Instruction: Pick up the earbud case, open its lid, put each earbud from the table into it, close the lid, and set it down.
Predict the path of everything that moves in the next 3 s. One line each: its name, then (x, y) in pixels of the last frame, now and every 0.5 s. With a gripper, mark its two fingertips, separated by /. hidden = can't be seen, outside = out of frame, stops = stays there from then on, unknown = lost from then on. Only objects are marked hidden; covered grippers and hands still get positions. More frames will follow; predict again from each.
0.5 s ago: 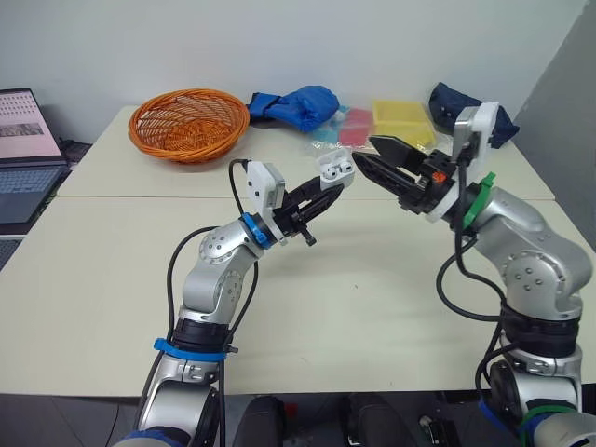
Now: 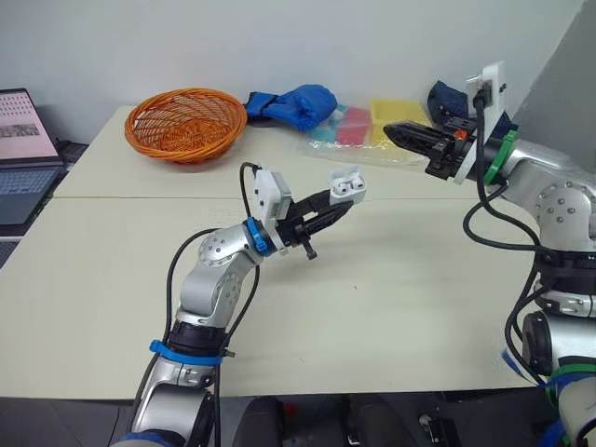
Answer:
white earbud case: (347, 186) (354, 198) (351, 208) (334, 217) (321, 232) (324, 265) (319, 269)
white earbud: (342, 188) (348, 199) (351, 206) hidden hidden hidden hidden
white earbud: (358, 184) (363, 195) (367, 202) hidden hidden hidden hidden
left gripper: (341, 190)/(354, 202) (347, 200)/(359, 213) (345, 209)/(355, 221) (330, 217)/(337, 227) (319, 231)/(325, 238) (325, 262)/(331, 267) (325, 265)/(331, 269)
right gripper: (383, 129)/(386, 127) (360, 160)/(363, 157) (354, 192)/(357, 183) (371, 223)/(377, 202) (384, 258)/(391, 223) (377, 293)/(382, 247) (376, 280)/(385, 237)

